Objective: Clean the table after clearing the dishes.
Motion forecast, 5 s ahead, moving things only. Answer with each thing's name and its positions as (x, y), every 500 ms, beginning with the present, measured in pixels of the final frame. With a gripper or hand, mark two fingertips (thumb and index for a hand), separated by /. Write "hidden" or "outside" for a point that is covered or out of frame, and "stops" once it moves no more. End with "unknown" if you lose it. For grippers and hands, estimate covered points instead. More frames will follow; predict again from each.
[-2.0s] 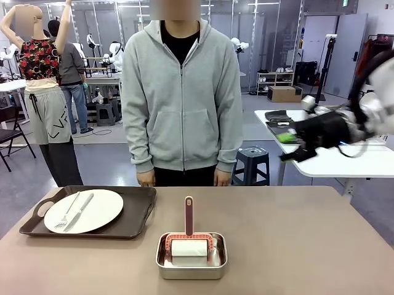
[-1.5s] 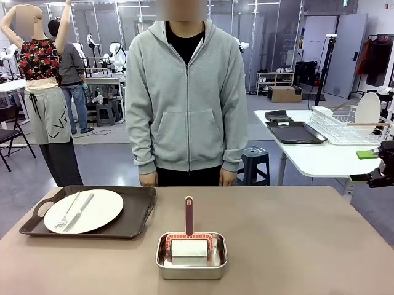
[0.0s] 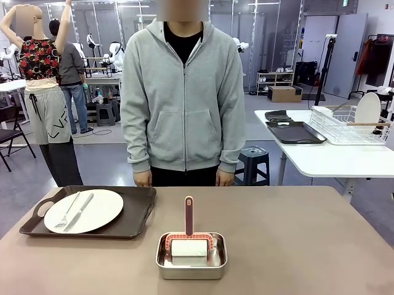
dark brown tray: (91, 212) (91, 212) (103, 206) (132, 192) (203, 163) (275, 133) (294, 130) stops
white plate: (84, 211) (84, 211) (95, 206) (126, 193) (200, 163) (275, 133) (289, 126) (296, 130) stops
silver fork: (67, 212) (67, 212) (79, 207) (111, 193) (192, 164) (272, 135) (289, 128) (297, 132) stops
silver knife: (79, 213) (79, 213) (91, 207) (122, 194) (199, 164) (276, 133) (292, 127) (298, 131) stops
hand on the left: (151, 183)/(148, 187) (88, 183)/(83, 189) (72, 182)/(66, 187) (100, 176)/(93, 180) (178, 158)/(173, 162) (257, 140)/(252, 144) (290, 133)/(285, 138) (296, 136)/(291, 141) (290, 143)/(286, 148) (257, 154)/(259, 159) (289, 135)/(285, 137)
hand on the right: (217, 183)/(220, 187) (170, 186)/(176, 194) (159, 184)/(165, 192) (178, 174)/(183, 179) (217, 147)/(221, 150) (256, 119)/(260, 121) outside outside outside (273, 109)/(279, 106) outside
robot's left gripper: outside outside outside outside outside (9, 146)/(9, 159) (99, 155)/(99, 149) (122, 181)/(127, 168) (122, 179)/(127, 167) (143, 195)/(149, 182) (164, 199)/(170, 187)

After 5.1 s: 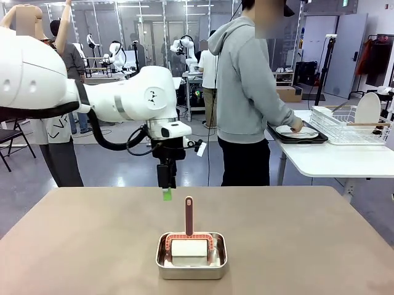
pink lint roller: (189, 235) (189, 235) (189, 235) (189, 235) (189, 235) (189, 235) (189, 237) (183, 224) (171, 191) (157, 184) (156, 184)
silver fork: (298, 133) (298, 133) (298, 133) (298, 133) (298, 133) (298, 133) (298, 133) (298, 133) (298, 133) (298, 133) (295, 124)
silver knife: (299, 132) (297, 120) (297, 101) (297, 97) (293, 98) (303, 89) (297, 92) (303, 98) (328, 107) (333, 113) (332, 114)
dark gray dishcloth: hidden hidden (295, 97) (301, 101) (297, 98) (292, 101) (293, 98) (291, 100) (282, 109) hidden (292, 119)
hand on the left: (299, 130)/(294, 132) (298, 122)/(294, 124) (299, 103)/(296, 107) (294, 99)/(292, 104) (288, 100)/(286, 104) (300, 94)/(300, 98) (293, 94)/(293, 99) (300, 97)/(300, 102) (328, 104)/(325, 109) (313, 126)/(308, 129) (304, 119)/(300, 124)
hand on the right: outside outside (290, 92)/(296, 91) (293, 91)/(300, 90) (294, 92)/(303, 90) (291, 91)/(295, 90) (291, 91)/(297, 90) (288, 94)/(293, 94) (278, 102)/(283, 103) outside outside
robot's left gripper: (167, 199)/(173, 187) (183, 202)/(186, 193) (186, 207)/(189, 199) (190, 214)/(192, 206) (191, 221)/(193, 213) (191, 223)/(192, 217) (191, 223)/(191, 221) (190, 220)/(190, 218) (176, 175)/(174, 174) (153, 167)/(148, 167) (154, 168)/(149, 169)

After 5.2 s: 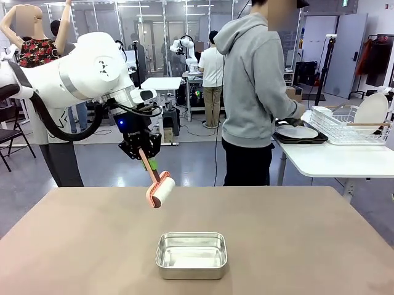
pink lint roller: (157, 183) (152, 188) (139, 203) (137, 211) (124, 214) (104, 215) (79, 216) (53, 217) (37, 213) (32, 199) (32, 196)
white plate: (297, 132) (297, 132) (297, 132) (297, 132) (297, 132) (297, 132) (297, 132) (297, 132) (294, 124) (306, 115) (311, 111)
silver fork: (294, 119) (296, 106) (297, 95) (293, 99) (303, 100) (322, 100) (334, 108) (334, 114) stops
dark gray dishcloth: (292, 119) (299, 105) (298, 94) (295, 103) (288, 107) (279, 107) (276, 109) hidden (295, 107) (305, 109) (304, 106)
hand on the left: (303, 113)/(300, 118) (294, 103)/(293, 108) (298, 95)/(297, 100) (292, 96)/(291, 101) (302, 96)/(301, 102) (323, 95)/(321, 101) (333, 104)/(330, 109) (310, 128)/(304, 132) (301, 127)/(295, 132) (308, 113)/(302, 119) (310, 107)/(305, 114)
hand on the right: outside (295, 101)/(303, 103) (293, 89)/(300, 91) (290, 96)/(297, 99) outside outside outside outside (289, 103)/(295, 104) (297, 104)/(306, 106) (297, 102)/(305, 104)
robot's left gripper: (155, 167)/(149, 168) (144, 172)/(140, 175) (133, 190)/(129, 193) (133, 199)/(129, 202) (121, 202)/(118, 205) (96, 204)/(92, 208) (68, 206)/(65, 209) (42, 205)/(37, 208) (33, 204)/(27, 205) (27, 185)/(21, 186) (28, 183)/(22, 184)

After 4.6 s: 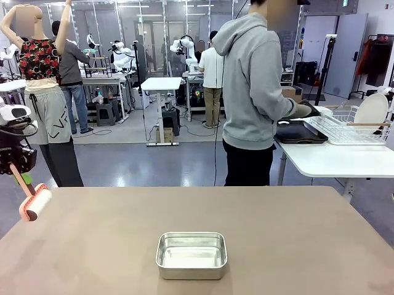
pink lint roller: (31, 196) (32, 196) (33, 196) (58, 184) (106, 184) (138, 201) (155, 207) (171, 213) (183, 219) (191, 226) (190, 235)
white plate: (310, 113) (312, 110) (314, 107) (306, 105) (325, 95) (361, 87) (360, 99) (359, 110) (359, 114) stops
dark gray dishcloth: (307, 109) (303, 105) (299, 100) (304, 95) (300, 95) hidden hidden hidden hidden (284, 111) (281, 117)
hand on the left: (310, 109)/(304, 116) (310, 106)/(306, 113) (310, 103)/(307, 111) (304, 103)/(301, 110) (325, 93)/(321, 100) (362, 85)/(357, 93) (364, 95)/(359, 103) (367, 104)/(362, 113) (335, 127)/(330, 134) (283, 152)/(281, 158) (253, 154)/(258, 159)
hand on the right: (299, 104)/(309, 107) (296, 101)/(305, 103) (293, 98)/(300, 99) (289, 94)/(296, 93) (289, 94)/(297, 95) outside outside outside outside (275, 108)/(282, 106) outside
robot's left gripper: (27, 183)/(21, 184) (28, 183)/(22, 184) (28, 183)/(22, 184) (51, 166)/(46, 165) (108, 167)/(106, 164) (138, 194)/(139, 189) (139, 196)/(139, 191) (164, 206)/(165, 201) (190, 206)/(191, 201) (192, 215)/(193, 210) (191, 225)/(192, 221)

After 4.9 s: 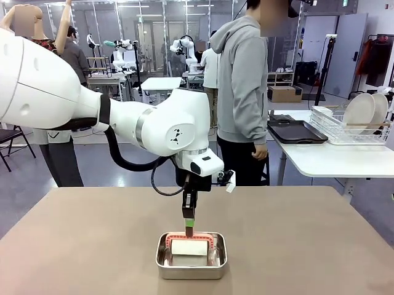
hand on the left: (253, 154)/(258, 159) (252, 153)/(257, 157) (244, 152)/(249, 156) (217, 154)/(222, 158) (163, 163)/(159, 168) (160, 170)/(157, 175) (158, 176)/(155, 181) (164, 179)/(161, 184) (158, 181)/(154, 187) (150, 183)/(147, 187) (148, 183)/(145, 187)
hand on the right: outside outside outside (243, 146)/(245, 151) (232, 156)/(234, 161) (228, 168)/(230, 173) (223, 179)/(225, 184) (231, 183)/(235, 187) (220, 183)/(223, 187) (217, 183)/(221, 187) (215, 183)/(219, 187)
robot's left gripper: (191, 224)/(192, 219) (191, 225)/(192, 219) (190, 218)/(193, 206) (190, 216)/(193, 199) (188, 201)/(191, 184) (185, 195)/(188, 177) (186, 196)/(189, 178) (186, 196)/(189, 178) (181, 168)/(177, 162) (96, 134)/(96, 150) (7, 153)/(9, 176)

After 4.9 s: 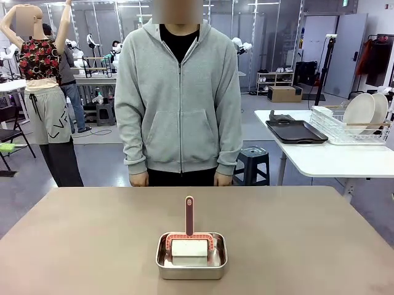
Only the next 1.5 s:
hand on the right: (215, 183)/(219, 187) (215, 183)/(219, 187) (211, 179)/(214, 184) (194, 160)/(192, 167)
robot's left gripper: (20, 148)/(23, 171) outside outside outside

